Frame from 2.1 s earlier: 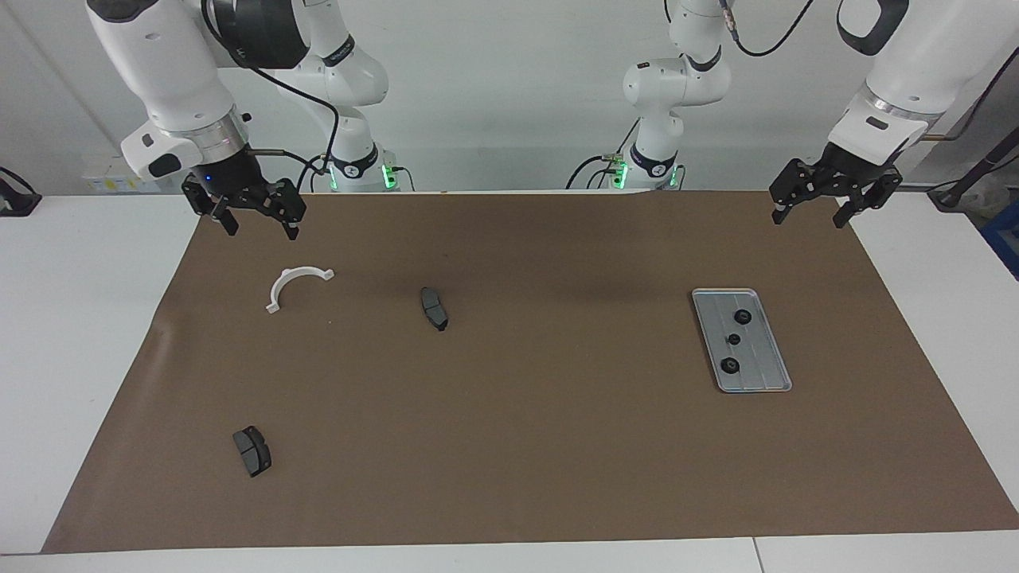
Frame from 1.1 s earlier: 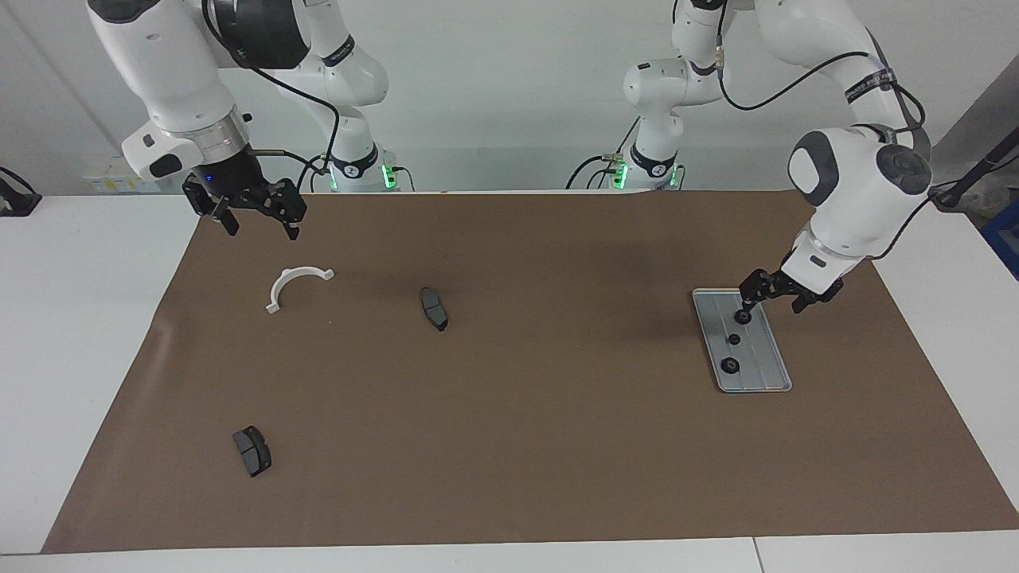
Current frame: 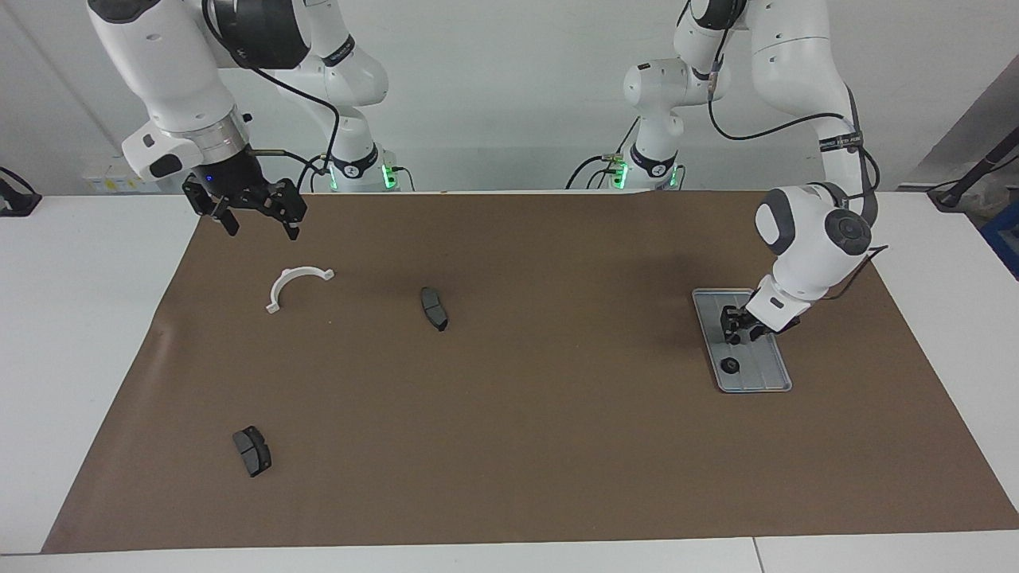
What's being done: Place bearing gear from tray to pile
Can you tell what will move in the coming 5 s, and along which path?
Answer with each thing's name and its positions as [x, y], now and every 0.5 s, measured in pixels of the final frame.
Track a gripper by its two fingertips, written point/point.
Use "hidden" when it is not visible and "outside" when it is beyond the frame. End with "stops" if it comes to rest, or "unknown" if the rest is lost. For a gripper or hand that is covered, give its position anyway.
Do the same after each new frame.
small black bearing gear: [734, 339] [734, 339] [734, 339] [713, 343] [601, 330] [550, 325] stops
robot's left gripper: [728, 336]/[753, 337] [727, 341]/[748, 342] [730, 342]/[741, 342] [723, 348]/[734, 348] [596, 331]/[607, 328] [542, 327]/[554, 324] [545, 336]/[582, 326] [662, 359]/[697, 351] [716, 355]/[748, 350] [732, 362]/[761, 356] [731, 373]/[754, 361]
robot's right gripper: [236, 231]/[292, 235] [236, 231]/[292, 235] [236, 231]/[292, 235] [236, 231]/[292, 235] [236, 231]/[292, 235] [239, 231]/[295, 235] [261, 240]/[318, 240] [354, 267]/[408, 265] [446, 297]/[495, 294] [486, 306]/[531, 303] [518, 330]/[559, 326]

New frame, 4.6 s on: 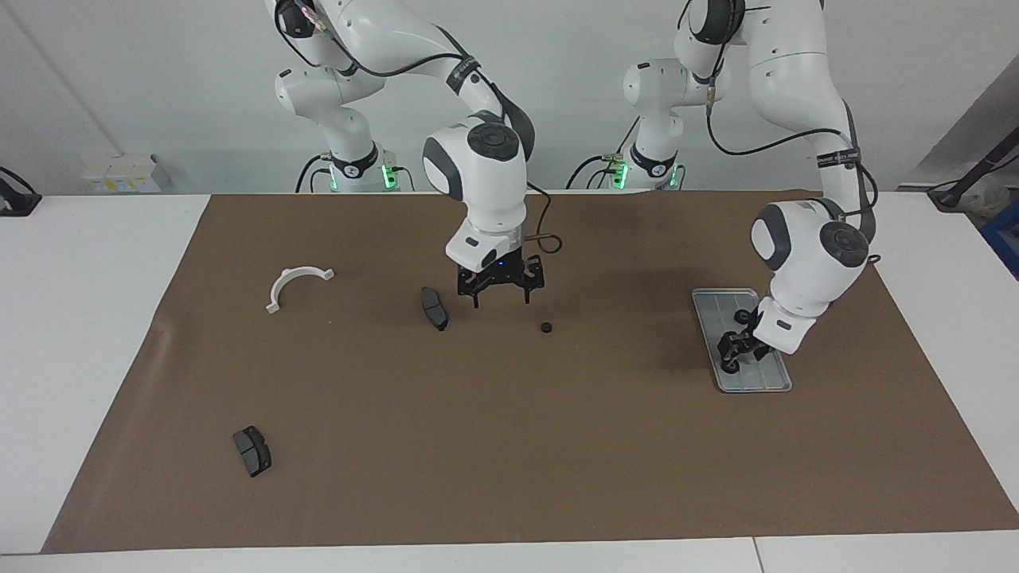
small black bearing gear: [546, 328] [546, 328] [546, 328] [546, 328] [546, 328] [540, 337] [493, 353] [405, 376] [358, 401] [361, 411] [361, 411]
large black bearing gear: [729, 364] [729, 364] [729, 364] [728, 366] [728, 366] [678, 355] [633, 348] [585, 338] [564, 333] stops
robot's left gripper: [735, 365]/[761, 357] [732, 374]/[754, 362] [725, 378]/[745, 366] [727, 377]/[738, 370] [728, 376]/[740, 370] [682, 365]/[695, 360] [602, 351]/[616, 346] [556, 339]/[574, 334] [572, 345]/[610, 333] [677, 332]/[720, 327] [723, 319]/[765, 324]
robot's right gripper: [496, 312]/[540, 309] [522, 329]/[563, 326] [533, 324]/[562, 322] [535, 327]/[560, 325] [539, 330]/[556, 328] [535, 339]/[545, 339] [450, 363]/[462, 363] [368, 381]/[380, 381] [344, 405]/[356, 405] [344, 405]/[387, 403] [409, 365]/[457, 362]

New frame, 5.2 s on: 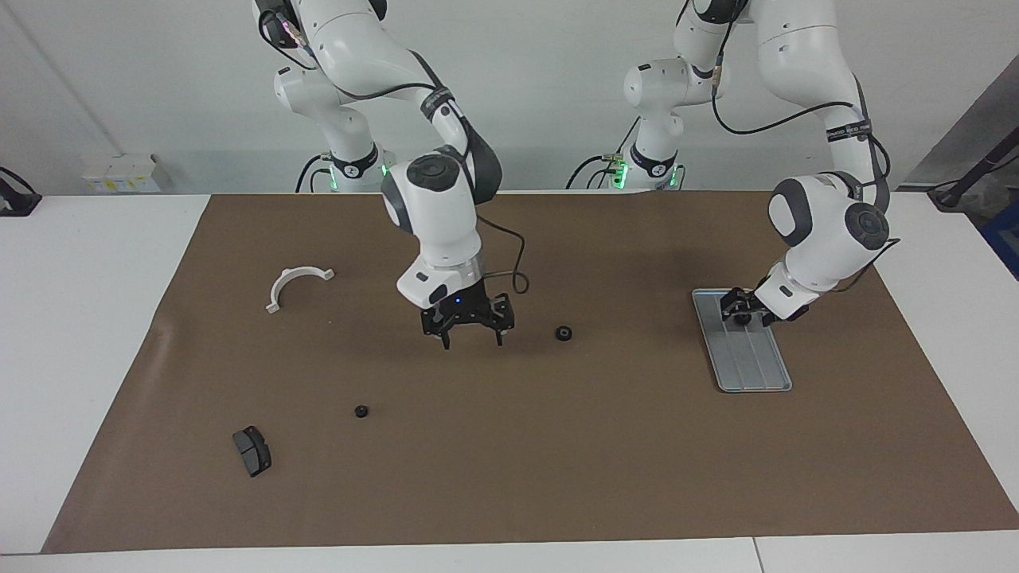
large black bearing gear: [564, 333] [564, 333] [564, 333] [564, 333] [564, 333] [564, 333] [562, 335] [547, 350] [491, 366] [375, 377] [330, 380]
large black bearing gear: [742, 317] [742, 317] [742, 317] [742, 317] [742, 319] [742, 324] [727, 328] [675, 329] [632, 327] [553, 324] [530, 324]
robot's left gripper: [726, 318]/[764, 322] [729, 319]/[761, 322] [730, 319]/[753, 321] [738, 319]/[753, 320] [740, 322]/[755, 324] [733, 331]/[748, 331] [713, 333]/[728, 331] [656, 333]/[670, 328] [569, 324]/[582, 319] [529, 327]/[542, 323] [513, 326]/[550, 314]
robot's right gripper: [444, 348]/[492, 345] [512, 321]/[558, 319] [535, 322]/[578, 320] [540, 329]/[582, 326] [541, 337]/[579, 333] [549, 340]/[578, 337] [560, 337]/[576, 335] [518, 366]/[536, 366] [412, 373]/[431, 374] [336, 384]/[355, 384] [297, 383]/[315, 382]

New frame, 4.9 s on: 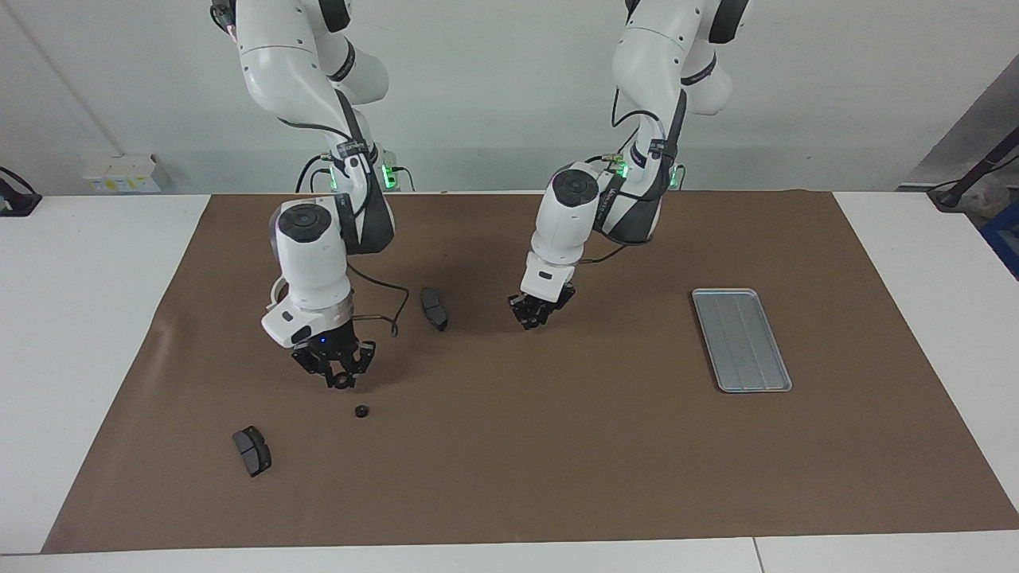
large black bearing gear: [341, 380] [303, 379] stops
large black bearing gear: [530, 323] [530, 328] [530, 328] [530, 328] [530, 328] [530, 328] [530, 328] [530, 328] [530, 328] [532, 329] [506, 337]
robot's left gripper: [516, 325]/[545, 316] [575, 327]/[611, 311] [724, 283]/[766, 271] [777, 254]/[823, 247] [766, 218]/[818, 214] [759, 223]/[812, 220] [761, 223]/[813, 220] [763, 223]/[815, 220] [764, 222]/[816, 219] [764, 222]/[816, 219] [772, 223]/[824, 219]
robot's right gripper: [310, 383]/[329, 383] [289, 379]/[308, 378] [305, 376]/[353, 373] [426, 347]/[473, 346] [492, 339]/[537, 341] [514, 337]/[557, 340] [508, 338]/[550, 340] [510, 335]/[548, 338] [520, 331]/[545, 333] [524, 333]/[540, 334] [462, 341]/[478, 344]

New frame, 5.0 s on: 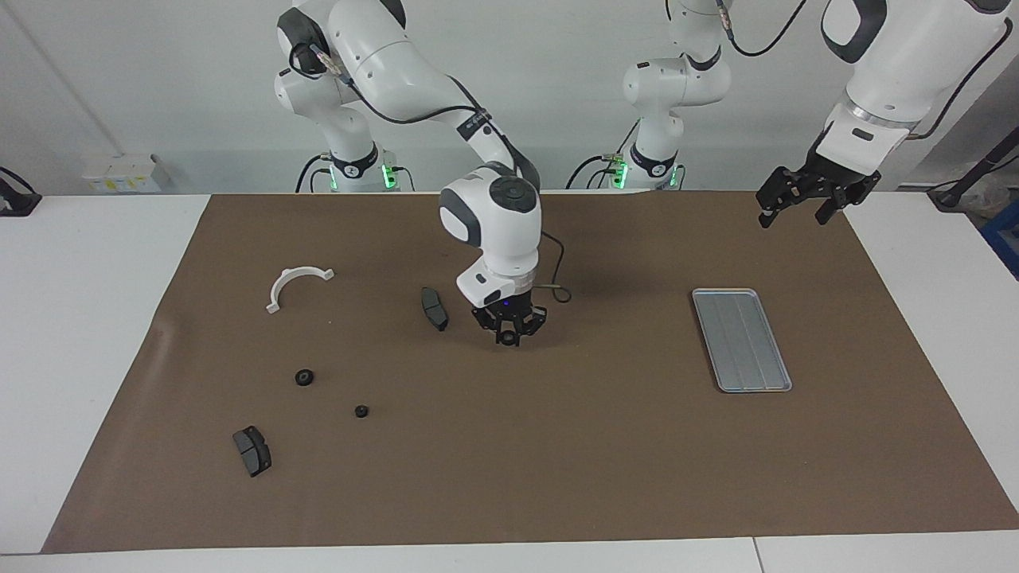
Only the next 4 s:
large black bearing gear: [506, 337] [422, 333] [357, 329] stops
robot's right gripper: [462, 341]/[478, 344] [374, 337]/[391, 338] [345, 331]/[364, 331] [320, 324]/[366, 326] [286, 298]/[340, 302] [259, 264]/[318, 268] [253, 247]/[311, 252] [260, 223]/[319, 227] [255, 219]/[313, 224]

